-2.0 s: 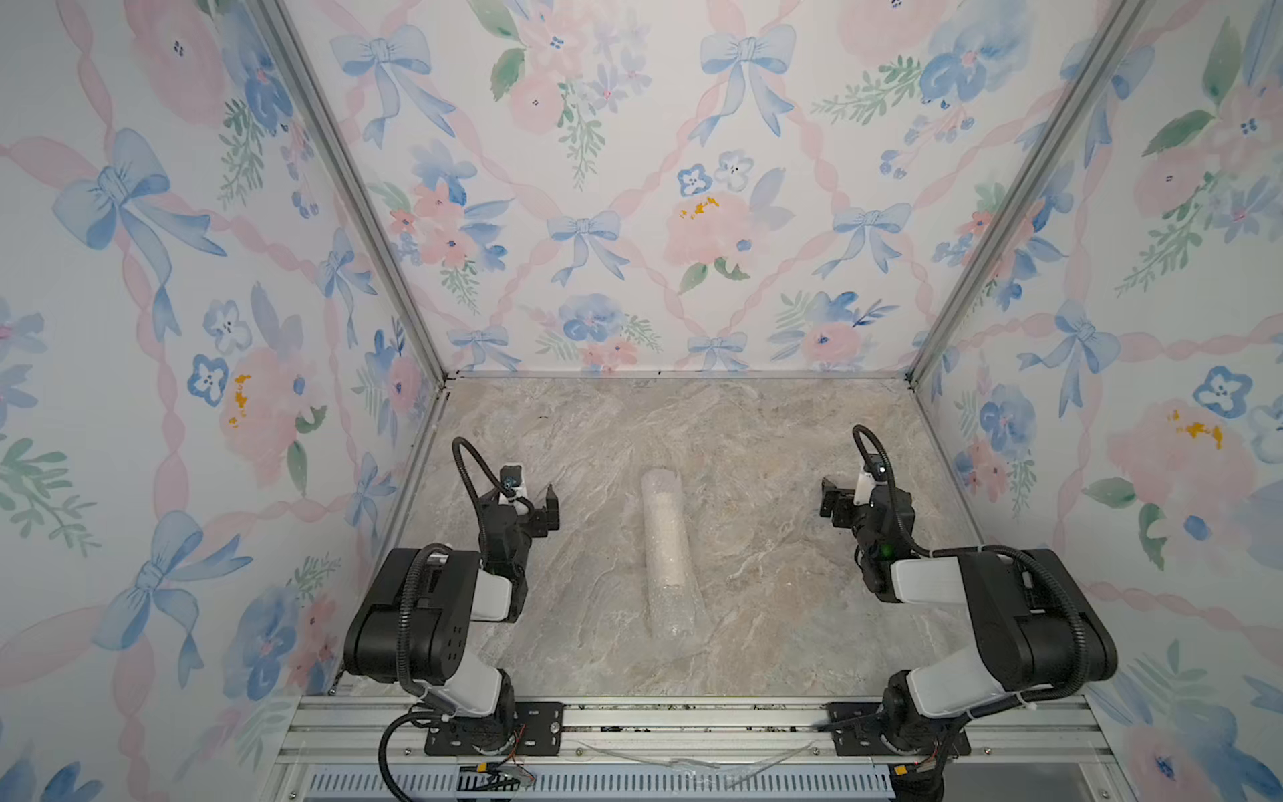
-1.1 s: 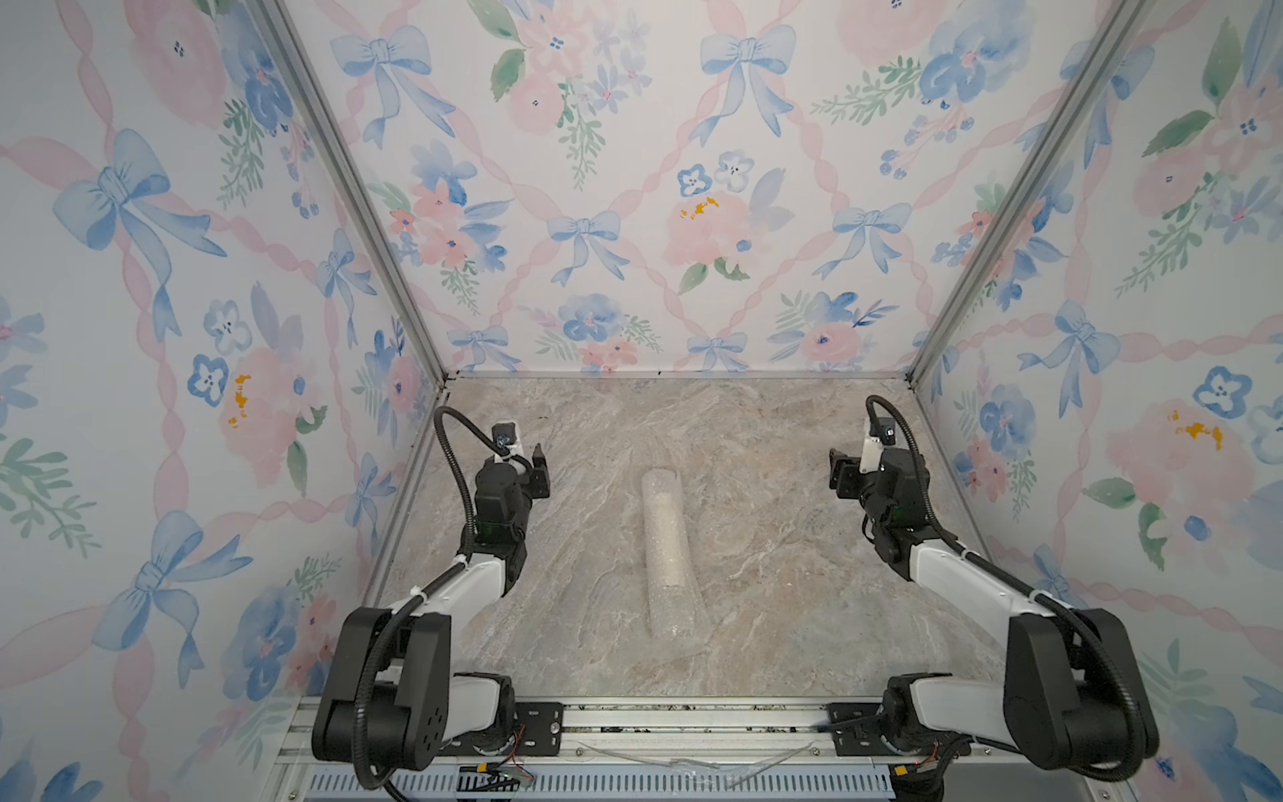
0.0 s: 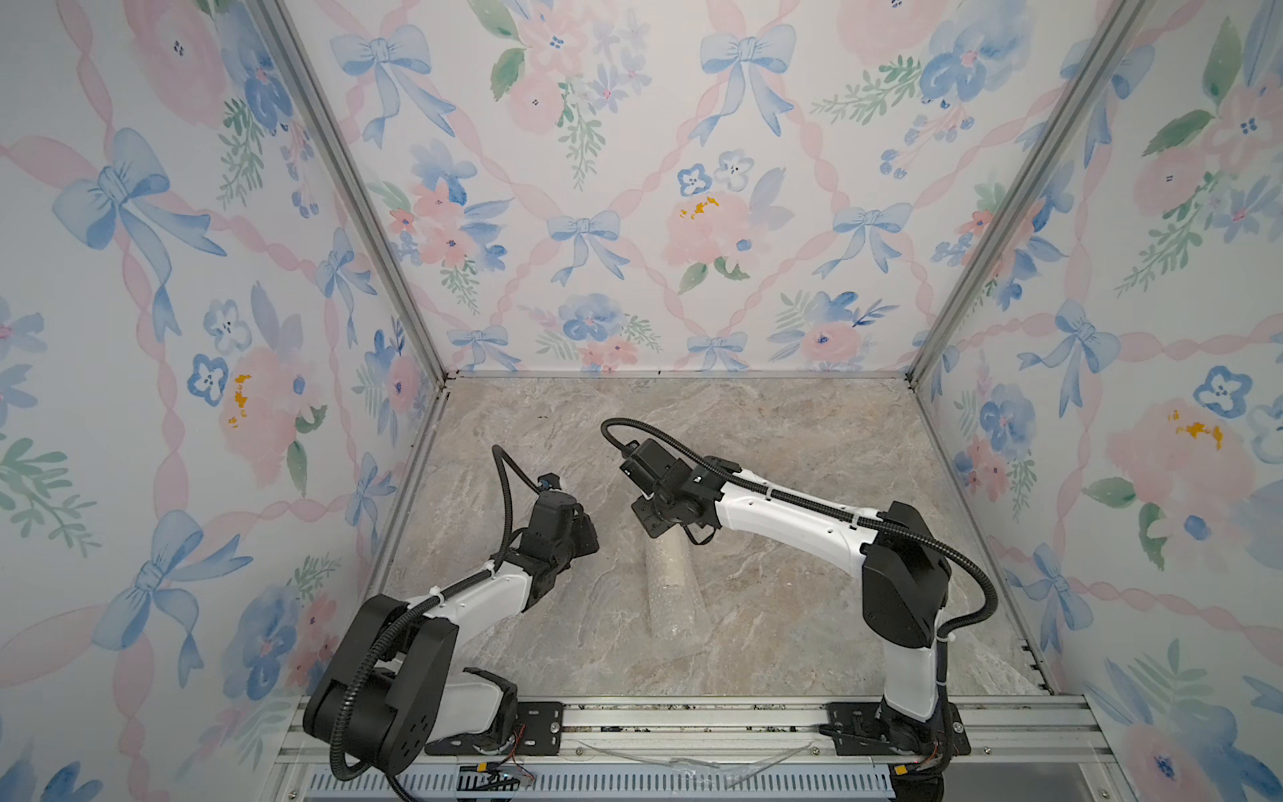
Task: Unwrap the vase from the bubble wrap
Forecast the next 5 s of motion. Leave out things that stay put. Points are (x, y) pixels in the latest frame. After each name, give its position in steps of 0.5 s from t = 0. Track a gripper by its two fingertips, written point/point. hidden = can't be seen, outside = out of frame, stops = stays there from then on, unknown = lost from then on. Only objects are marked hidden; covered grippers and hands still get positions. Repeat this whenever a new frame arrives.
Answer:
white ribbed vase: (666, 539) (666, 539) (666, 539) (666, 539) (672, 539) (680, 538) (682, 538) (693, 533) (689, 533) stops
robot's left gripper: (581, 526)/(588, 523) (583, 524)/(591, 522) (583, 522)/(591, 520) (590, 524)/(598, 522) (634, 518)/(641, 517) (662, 526)/(670, 525) (663, 519)/(673, 518) (681, 523)/(689, 522) (666, 524)/(674, 523) stops
robot's right gripper: (648, 511)/(659, 504) (644, 506)/(652, 501) (644, 501)/(650, 498) (653, 499)/(653, 499) (669, 500)/(670, 500) (676, 500)/(676, 500) (674, 500)/(675, 500) (682, 495)/(682, 495) (697, 494)/(698, 494) (708, 499)/(711, 499) (691, 540)/(708, 535)

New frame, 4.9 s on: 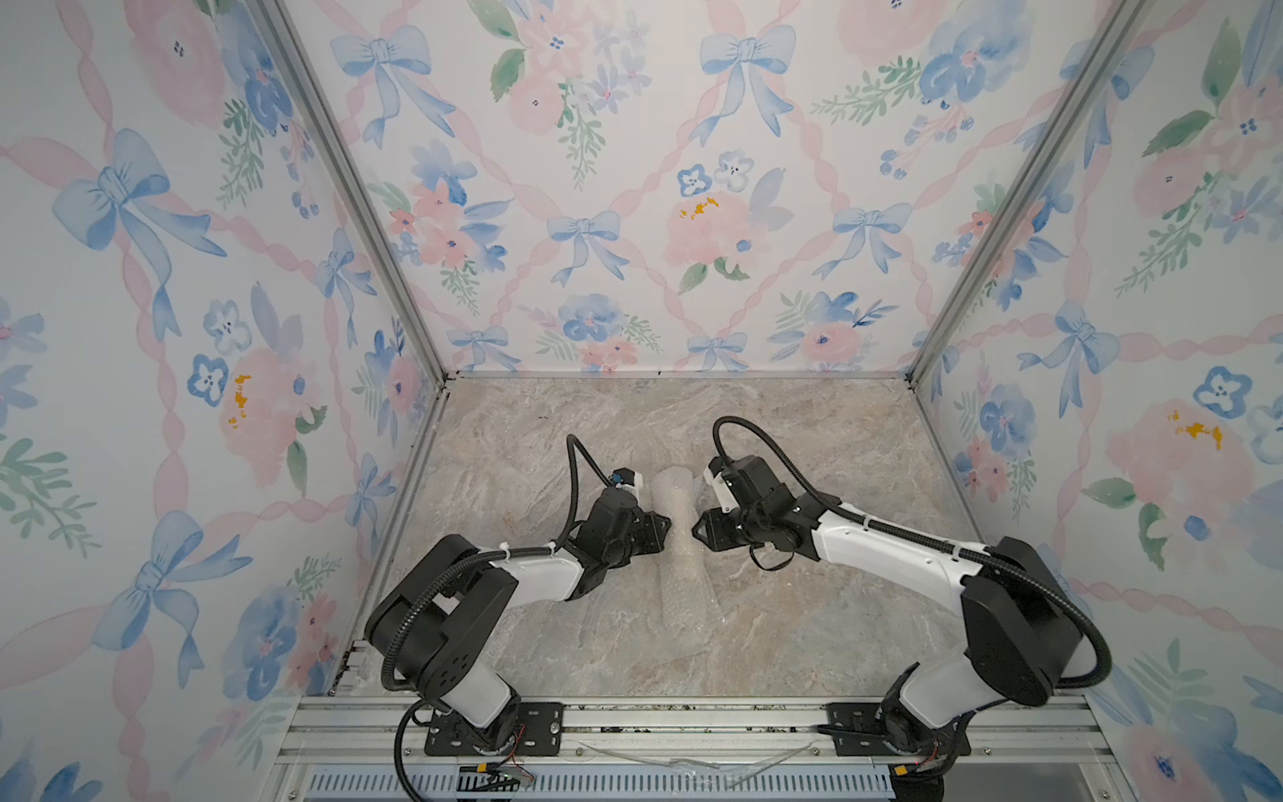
robot's left gripper: (662, 525)/(670, 524) (664, 525)/(672, 524) (666, 525)/(674, 524) (666, 525)/(674, 524) (667, 524)/(674, 524) (664, 524)/(671, 523) (660, 525)/(667, 524) (665, 532)/(674, 532) (655, 529)/(669, 530) (628, 539)/(643, 539) (640, 543)/(654, 543)
robot's right gripper: (696, 532)/(710, 529) (675, 571)/(695, 556) (677, 571)/(696, 556) (685, 553)/(686, 553) (703, 543)/(704, 543) (731, 547)/(732, 546) (735, 551)/(751, 548) (686, 486)/(697, 483) (673, 502)/(689, 497) (670, 501)/(680, 497) (677, 504)/(679, 503)

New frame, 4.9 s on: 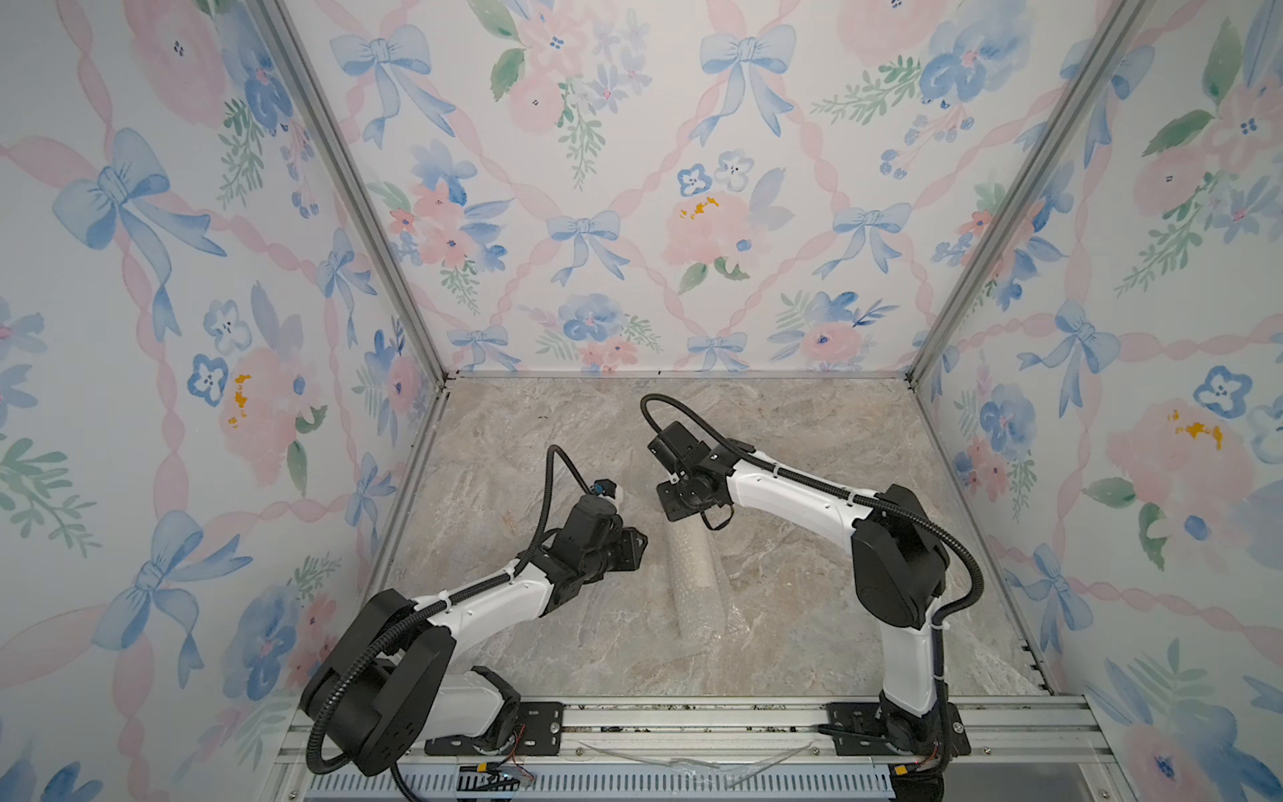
robot's left gripper: (633, 541)/(647, 540) (677, 530)/(692, 531) (695, 523)/(709, 524) (678, 526)/(692, 527) stops
robot's right gripper: (676, 503)/(680, 502) (683, 503)/(683, 503) (695, 498)/(696, 498) (701, 497)/(701, 497) (713, 498)/(713, 498) (727, 513)/(731, 513) (709, 526)/(722, 526) (721, 534)/(734, 532) (712, 511)/(726, 509) (719, 509)/(719, 509) (742, 519)/(742, 519)

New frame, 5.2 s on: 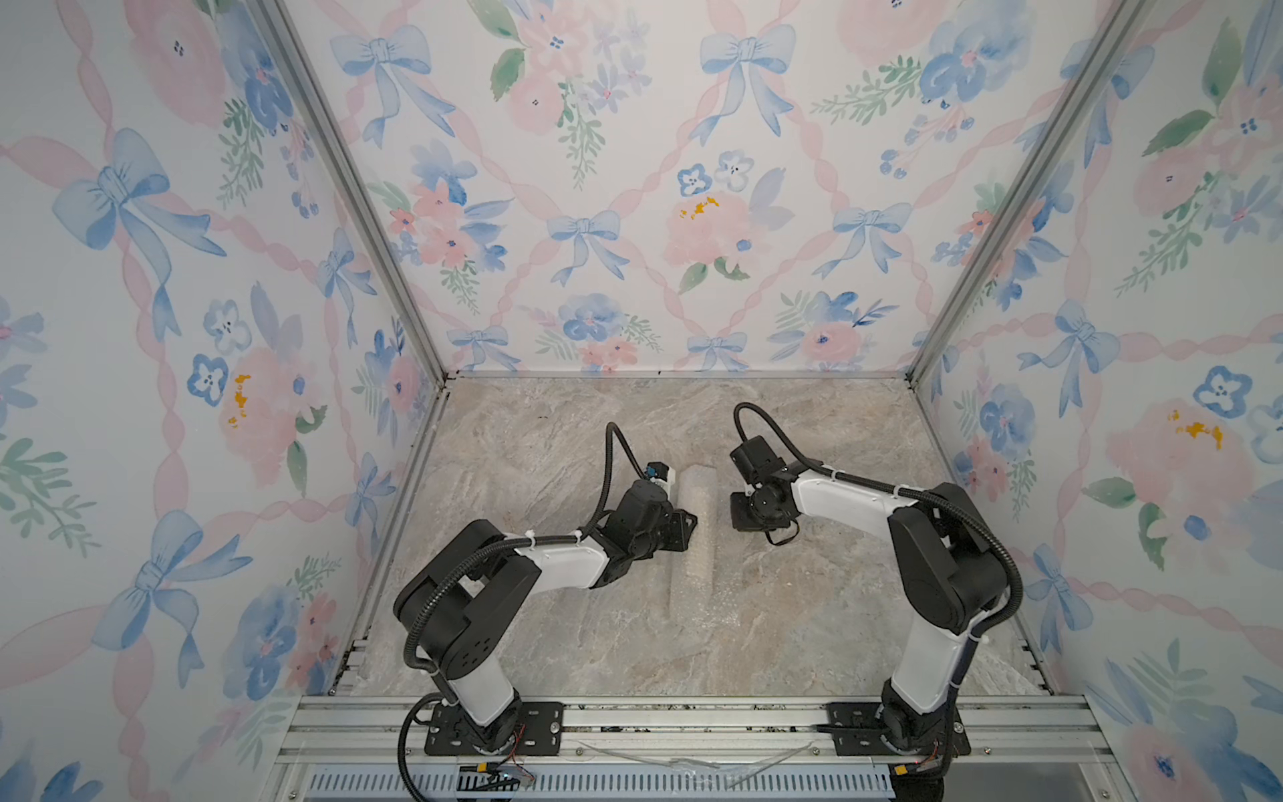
white ribbed vase: (700, 529) (690, 532) (687, 533) (684, 531) (663, 529) (642, 528) (629, 527) (629, 527) (626, 527) (605, 527) (589, 527)
clear bubble wrap sheet: (700, 547) (696, 549) (697, 549) (696, 549) (687, 548) (679, 547) (672, 549) (672, 549) (671, 549) (660, 549) (648, 549)
robot's left gripper: (683, 522)/(695, 522) (661, 526)/(676, 526) (700, 511)/(718, 518) (706, 535)/(722, 543) (666, 520)/(683, 526) (624, 520)/(642, 524) (584, 525)/(602, 526) (649, 499)/(667, 505) (635, 524)/(652, 530) (597, 519)/(615, 522) (546, 511)/(567, 510)
robot's right gripper: (742, 522)/(751, 522) (735, 516)/(753, 520) (730, 542)/(744, 546) (734, 550)/(734, 550) (738, 540)/(738, 540) (745, 539)/(746, 539) (738, 526)/(750, 529) (731, 523)/(744, 525) (719, 523)/(732, 524) (717, 525)/(730, 526) (704, 525)/(718, 525)

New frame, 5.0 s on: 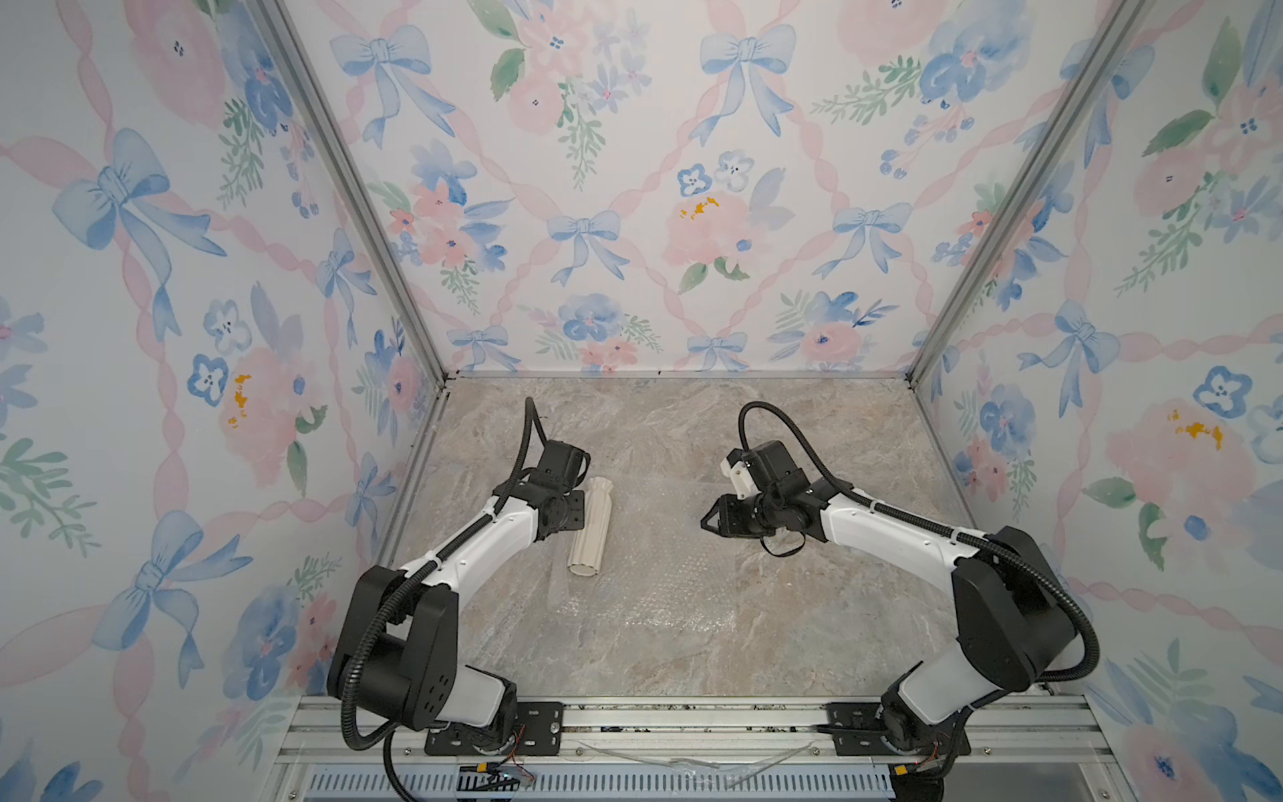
white ribbed vase: (589, 527) (585, 527) (585, 527) (577, 527) (581, 525) (589, 523) (598, 525) (614, 517) (629, 502) (670, 484) (739, 481)
clear bubble wrap sheet: (648, 549) (648, 549) (648, 549) (648, 549) (648, 545) (652, 541) (656, 537) (660, 530) (660, 522) (662, 514) (673, 511)
robot's left gripper: (549, 511)/(570, 511) (554, 493)/(580, 489) (564, 518)/(592, 512) (563, 520)/(591, 513) (570, 518)/(596, 512) (576, 514)/(601, 509) (584, 512)/(608, 507) (593, 507)/(617, 503) stops
robot's right gripper: (705, 525)/(718, 526) (659, 495)/(673, 496) (600, 477)/(619, 482) (577, 477)/(597, 484) (574, 483)/(596, 490) (577, 485)/(593, 491) (586, 484)/(602, 488) (598, 471)/(614, 470) (621, 460)/(636, 457) (660, 450)/(677, 444) (729, 444)/(749, 438)

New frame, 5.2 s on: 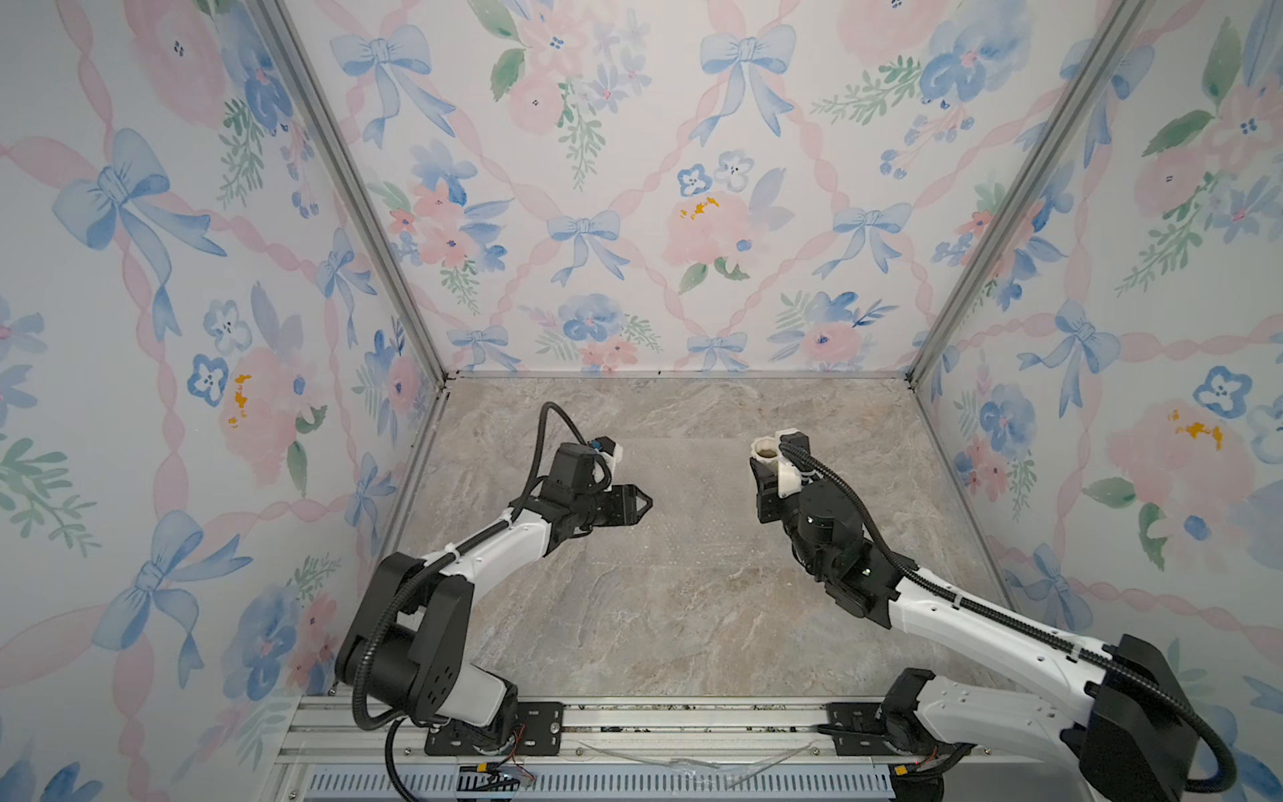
white ribbed vase: (766, 479) (731, 529) (693, 568) (645, 565) (612, 577) (599, 589) (601, 588) (608, 582) stops
robot's left gripper: (630, 504)/(651, 503) (665, 494)/(682, 493) (658, 460)/(679, 459) (659, 478)/(674, 477) (629, 443)/(651, 442) (554, 513)/(579, 502) (522, 520)/(547, 503) (502, 516)/(527, 498) (494, 519)/(520, 500) stops
robot's right gripper: (758, 459)/(778, 454) (753, 503)/(772, 495) (696, 558)/(704, 550) (696, 538)/(696, 538) (679, 536)/(699, 522) (613, 561)/(633, 536) (581, 587)/(602, 562) (573, 578)/(597, 553) (561, 554)/(585, 529) (572, 553)/(595, 530) (573, 553)/(590, 538)

